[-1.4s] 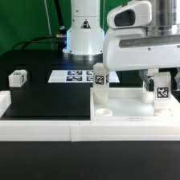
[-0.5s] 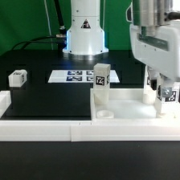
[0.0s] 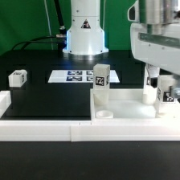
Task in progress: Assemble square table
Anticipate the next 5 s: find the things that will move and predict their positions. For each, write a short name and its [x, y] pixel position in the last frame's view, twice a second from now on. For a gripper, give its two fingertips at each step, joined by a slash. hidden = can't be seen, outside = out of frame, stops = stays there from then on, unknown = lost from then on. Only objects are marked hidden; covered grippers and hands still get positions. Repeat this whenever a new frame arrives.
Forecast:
gripper: [158, 88]/[172, 95] [155, 88]/outside [150, 92]/outside [159, 91]/[177, 92] [157, 90]/[166, 94] [160, 89]/[164, 94] [153, 87]/[178, 96] [151, 90]/outside [162, 91]/[177, 93] [162, 91]/[172, 95] [165, 91]/[168, 95]

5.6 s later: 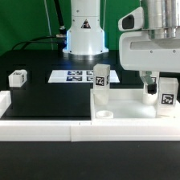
gripper: [156, 93]/outside [150, 94]/outside [159, 94]/[177, 95] [158, 93]/[170, 97] [158, 93]/[169, 97] [153, 91]/[175, 100] [151, 94]/outside [155, 95]/outside [162, 95]/outside [160, 95]/[176, 98] [159, 94]/[170, 98]

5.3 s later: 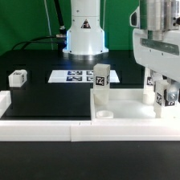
gripper: [161, 94]/[169, 99] [169, 94]/[167, 99] [172, 95]/[167, 99] [166, 92]/outside [149, 94]/outside [156, 95]/[172, 98] [159, 93]/[162, 98] [161, 92]/[158, 97] [160, 91]/[156, 98] [157, 59]/[153, 62] [156, 59]/[153, 63]

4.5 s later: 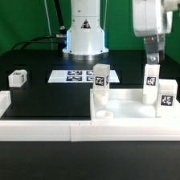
gripper: [157, 59]/[153, 62] [156, 59]/[153, 63] [154, 60]/[152, 63] [117, 50]/[122, 49] [111, 52]/[128, 49] [67, 52]/[92, 51] [20, 34]/[48, 34] [19, 38]/[47, 38] [9, 65]/[36, 64] outside/[19, 71] outside/[23, 76]

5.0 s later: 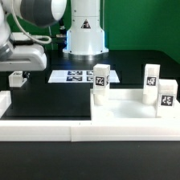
white table leg with marker tags: [18, 78] [18, 78] [17, 78] [16, 78] [15, 73] [14, 61] [26, 52] [44, 51] [69, 56] [92, 60] [102, 68]
gripper: outside/[23, 76] [2, 74]/[26, 75] [4, 74]/[24, 75] [9, 74]/[19, 75] [9, 73]/[19, 74] [9, 47]/[20, 47] [13, 48]/[25, 49] [37, 40]/[51, 42] [59, 45]/[74, 47] [89, 50]/[105, 51] [92, 53]/[109, 54]

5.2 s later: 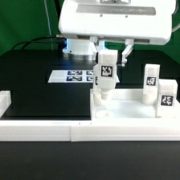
white table leg with marker tags: [107, 73] [104, 81] [105, 87] [105, 92] [106, 94] [106, 96] stops
gripper: [101, 61]/[117, 62] [99, 70]/[115, 72] [99, 75]/[114, 77] [100, 81]/[116, 83] [102, 86]/[118, 89] [101, 87]/[117, 89] [92, 86]/[126, 91] [91, 85]/[126, 91] [78, 67]/[115, 69] [75, 69]/[111, 70] [76, 71]/[114, 73]

